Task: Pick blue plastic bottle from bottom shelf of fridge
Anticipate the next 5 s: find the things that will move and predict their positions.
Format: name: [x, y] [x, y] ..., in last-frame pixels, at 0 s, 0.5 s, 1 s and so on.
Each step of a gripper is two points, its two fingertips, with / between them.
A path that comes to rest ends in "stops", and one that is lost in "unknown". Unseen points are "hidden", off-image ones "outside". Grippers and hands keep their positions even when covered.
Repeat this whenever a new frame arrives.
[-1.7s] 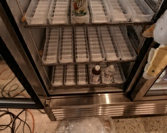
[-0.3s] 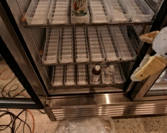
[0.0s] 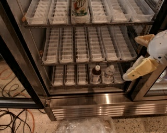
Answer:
robot gripper: [123, 78]/[135, 39] [112, 79]/[128, 43] [107, 80]/[126, 47] [104, 81]/[126, 50] [102, 82]/[126, 54] [98, 85]/[123, 59] [95, 89]/[121, 64] [91, 92]/[118, 71] [88, 93]/[116, 74] [86, 94]/[114, 77] [85, 96]/[112, 79]

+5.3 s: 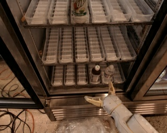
robot gripper: [85, 97]/[110, 82] [84, 99]/[109, 84] [84, 101]/[108, 86] [84, 103]/[108, 87] [84, 103]/[108, 88] [84, 101]/[108, 87] [86, 96]/[104, 86] [87, 95]/[103, 86] [88, 93]/[102, 86] [88, 91]/[103, 84] [88, 88]/[103, 82]

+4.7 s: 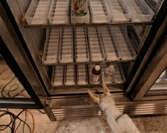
robot gripper: [88, 90]/[103, 83] [88, 88]/[104, 81] [87, 85]/[103, 79] [86, 82]/[101, 76] [87, 80]/[101, 75] [88, 77]/[101, 74] [89, 76]/[101, 74] [89, 76]/[101, 74] [89, 76]/[101, 74] [88, 76]/[100, 73] [88, 75]/[100, 71]

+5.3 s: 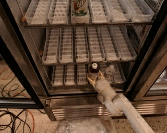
bottle of dark drink with white cap: [94, 72] [95, 72] [96, 74] [96, 76] [96, 77] [95, 78] [93, 79] [94, 80] [94, 81] [93, 81] [93, 82]
robot gripper: [87, 75]/[99, 71] [88, 75]/[101, 70] [88, 78]/[101, 72] [89, 82]/[102, 76] [88, 83]/[102, 77] [87, 84]/[101, 77] [86, 86]/[100, 78] [86, 86]/[100, 79] [87, 87]/[100, 79] [87, 87]/[100, 79] [87, 89]/[100, 80]

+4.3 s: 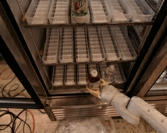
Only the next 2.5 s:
bottle of dark drink with white cap: [93, 81] [93, 82] [93, 83] [92, 84] [91, 87] [91, 89]
robot gripper: [87, 87]/[100, 79] [87, 88]/[100, 80] [86, 89]/[99, 80] [86, 91]/[99, 81] [85, 93]/[98, 83] [84, 95]/[97, 84]

